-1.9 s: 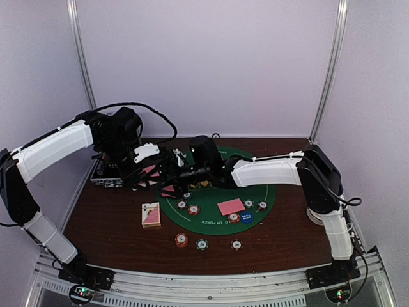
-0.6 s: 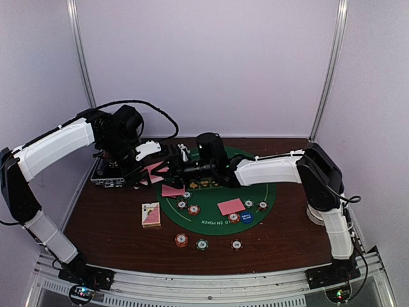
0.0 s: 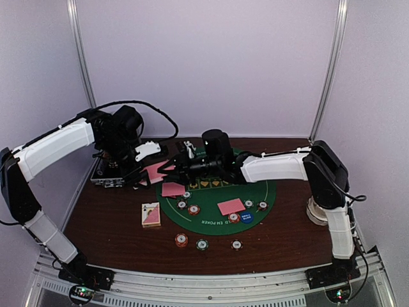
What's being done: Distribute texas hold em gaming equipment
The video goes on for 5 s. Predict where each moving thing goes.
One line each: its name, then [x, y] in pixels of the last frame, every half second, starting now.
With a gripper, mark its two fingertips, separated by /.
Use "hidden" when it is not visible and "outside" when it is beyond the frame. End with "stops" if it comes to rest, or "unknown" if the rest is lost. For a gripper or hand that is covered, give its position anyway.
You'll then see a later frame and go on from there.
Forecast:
pink-backed playing card: [159, 170] [162, 170] [169, 166] [206, 172] [228, 201] [227, 209] stops
robot's right gripper: [159, 171]/[162, 176] [161, 171]/[163, 174] [169, 170]/[169, 170] [205, 169]/[205, 169] [230, 203]/[231, 203] [241, 206]/[246, 207] [217, 181]/[230, 187] [164, 172]/[174, 183] [151, 171]/[159, 183] [148, 173]/[155, 185] [161, 170]/[166, 178]

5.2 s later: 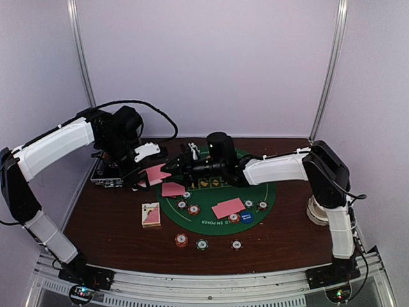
deck of pink-backed cards: [150, 176] [149, 176] [148, 179] [144, 180] [142, 180] [141, 179] stops
pink-backed queen card: [157, 172] [159, 171] [183, 161] [207, 157] hidden hidden hidden [203, 183] stops
robot's left gripper: [144, 176]/[148, 189] [143, 175]/[148, 189] [141, 178]/[145, 191] [136, 179]/[141, 192] [134, 179]/[139, 192] [134, 178]/[139, 192] stops
robot's right gripper: [162, 170]/[166, 177] [164, 170]/[164, 171] [191, 156]/[191, 156] [208, 155]/[208, 155] [206, 171]/[206, 171] [204, 178]/[204, 178] [204, 192]/[204, 175] [203, 161]/[218, 140] [179, 149]/[201, 138] [156, 173]/[171, 182] [146, 172]/[158, 185]

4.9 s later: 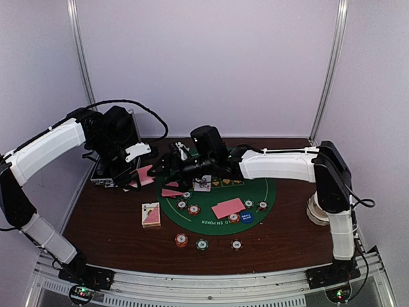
pink-backed black number card: [144, 173] [144, 173] [146, 172] [157, 167] [186, 154] [206, 159] hidden hidden hidden [211, 185] [211, 185]
robot's right gripper: [149, 174]/[161, 186] [143, 172]/[152, 182] [150, 172]/[153, 176] [159, 169]/[159, 169] [187, 154]/[187, 154] [211, 169]/[211, 169] [209, 175]/[209, 175] [208, 193]/[209, 177] [204, 180]/[215, 156] [190, 148]/[213, 144] [164, 169]/[180, 181]

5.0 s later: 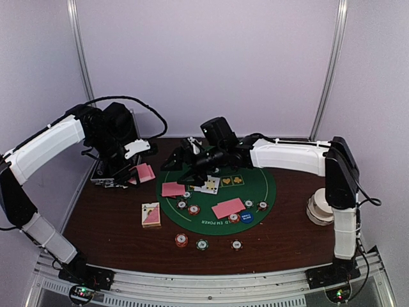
pink-backed red number card: [141, 172] [141, 172] [141, 172] [143, 171] [147, 170] [148, 170] [151, 169] [186, 150] hidden hidden hidden
robot's right gripper: [162, 169]/[178, 182] [149, 170]/[161, 186] [138, 169]/[149, 186] [141, 172]/[148, 184] [154, 169]/[158, 175] [155, 166]/[158, 173] [158, 167]/[158, 167] [187, 149]/[187, 149] [223, 165]/[223, 165] [223, 173]/[224, 169] [217, 190]/[219, 175]

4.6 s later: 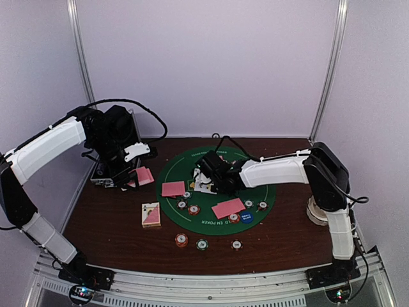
pink-backed playing card: [140, 175] [139, 176] [140, 176] [140, 175] [140, 175] [141, 175] [143, 174] [146, 172] [147, 172] [147, 170] [157, 166]
robot's right gripper: [221, 177]/[221, 173] [214, 190]/[220, 169] [189, 151]/[212, 145] [160, 168]/[175, 180] [148, 172]/[160, 186] [138, 174]/[149, 189] [137, 175]/[146, 188] [149, 171]/[155, 181] [152, 163]/[155, 170] [152, 164]/[153, 168] [167, 160]/[167, 160]

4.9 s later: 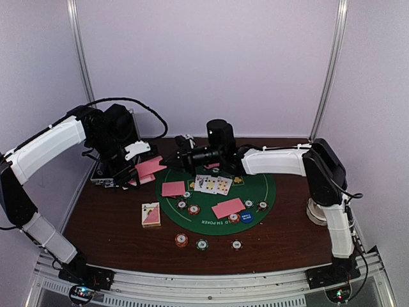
pink-backed playing card: [151, 166] [197, 168] [236, 170] [238, 176] [238, 177] hidden hidden hidden hidden [238, 177] [238, 177]
robot's right gripper: [161, 163]/[161, 163] [225, 147]/[225, 147] [243, 169]/[243, 169] [244, 169]/[251, 174] [212, 156]/[223, 164] [157, 173]/[167, 186] [142, 173]/[151, 187] [141, 176]/[149, 189] [153, 173]/[158, 182] [144, 170]/[151, 182] [145, 176]/[151, 185]

